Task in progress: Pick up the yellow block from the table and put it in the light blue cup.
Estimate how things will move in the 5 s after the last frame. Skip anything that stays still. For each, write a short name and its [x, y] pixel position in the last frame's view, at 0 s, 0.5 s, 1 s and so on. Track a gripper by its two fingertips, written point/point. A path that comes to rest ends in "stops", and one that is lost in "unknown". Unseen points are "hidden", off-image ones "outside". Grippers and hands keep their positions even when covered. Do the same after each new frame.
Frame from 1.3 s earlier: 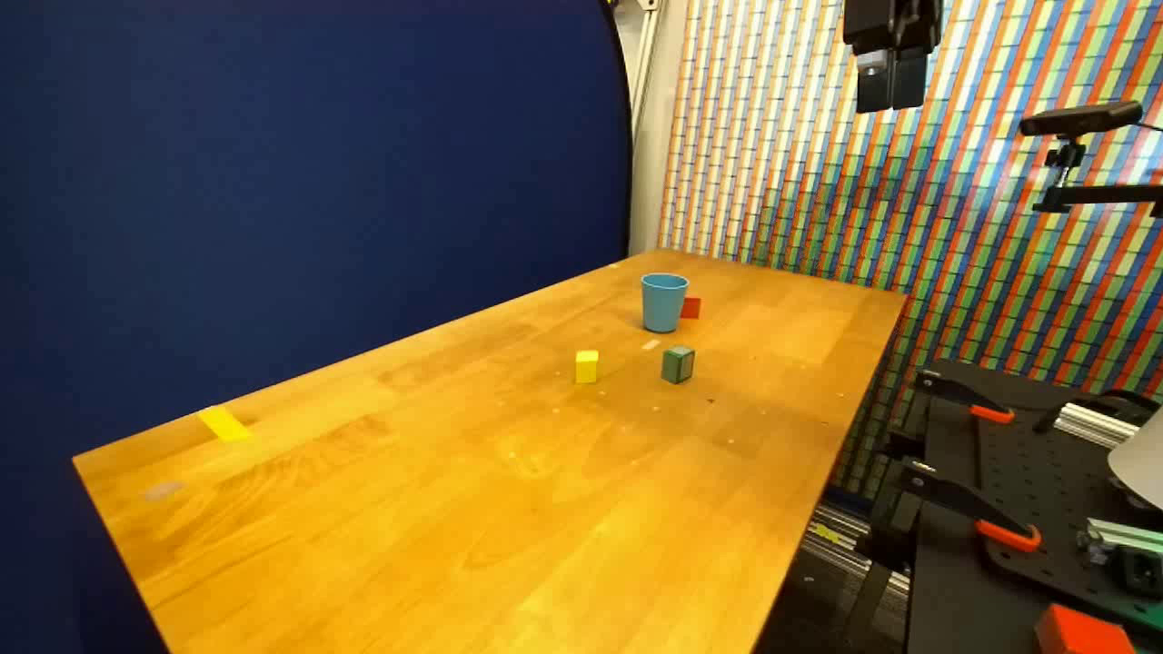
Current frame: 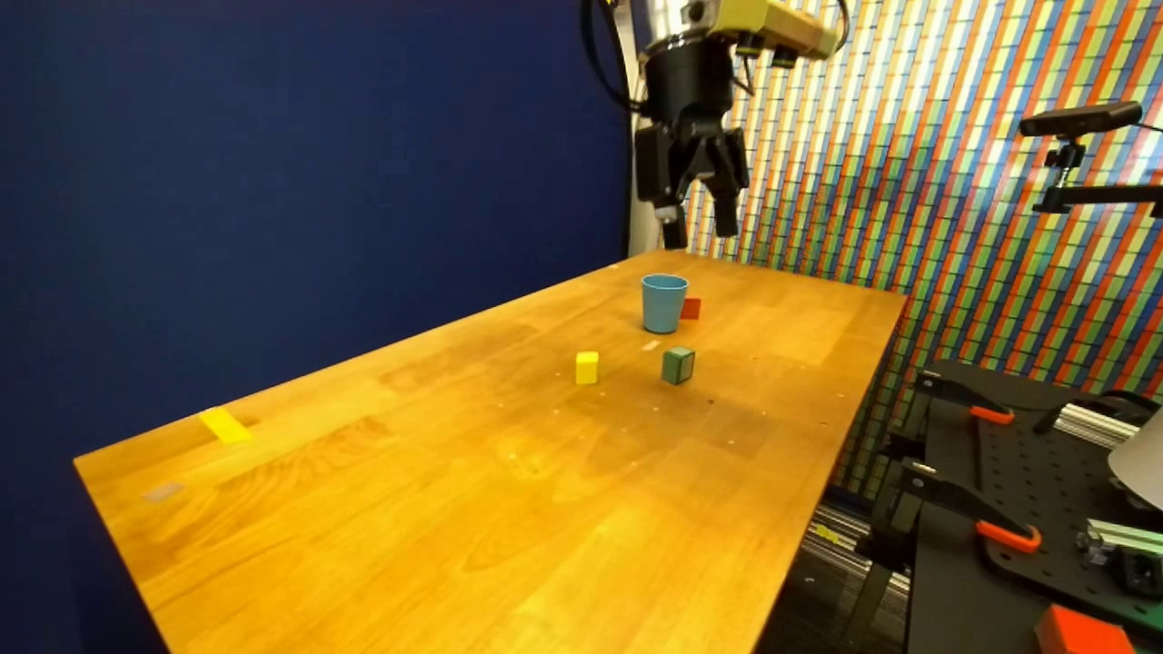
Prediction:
yellow block: [587, 367] [587, 367] [583, 367] [571, 369] [574, 368] [588, 365] [589, 365] [589, 365] [587, 362] [589, 327] [639, 271]
gripper: [727, 233]/[681, 246] [643, 327]/[586, 345] [602, 353]/[546, 363] [579, 366]/[554, 368] [579, 365]/[548, 367] [591, 354]/[528, 357] [591, 338]/[526, 340] [615, 357]/[551, 359] [609, 372]/[573, 372] [594, 333]/[569, 332] [660, 282]/[638, 281]

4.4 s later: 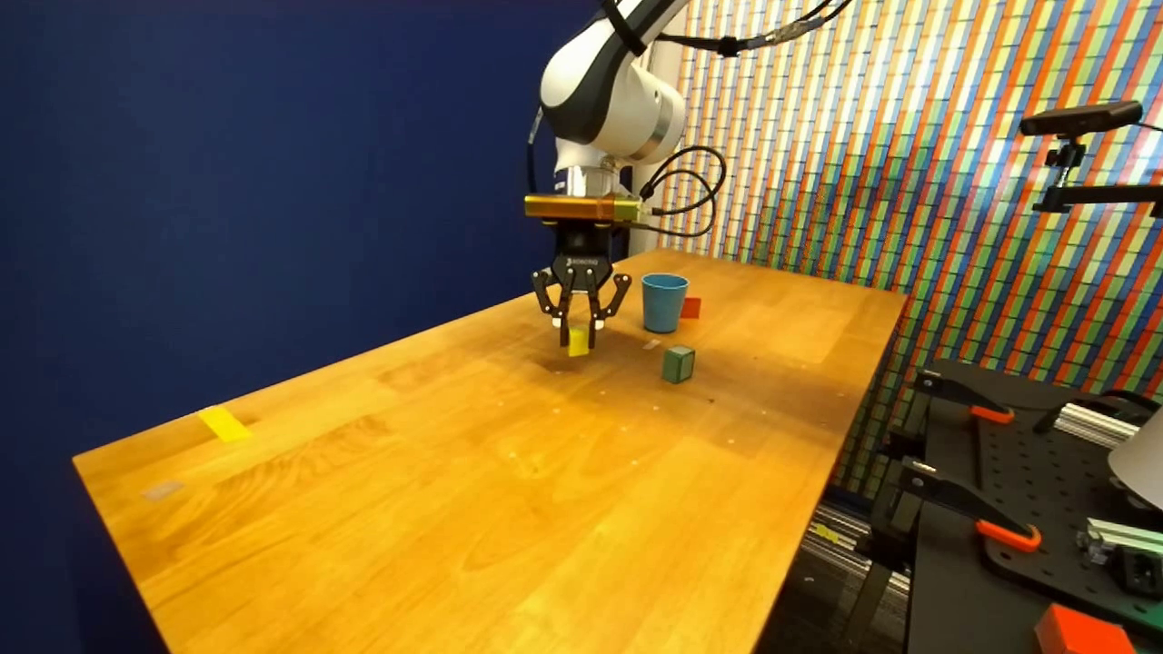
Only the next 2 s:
yellow block: [578, 340] [634, 275] [647, 273] [658, 276] [665, 278]
gripper: [592, 350]/[568, 349] [645, 285]/[622, 283] [694, 277]/[672, 276] [691, 262]/[670, 261] [683, 267]/[648, 266]

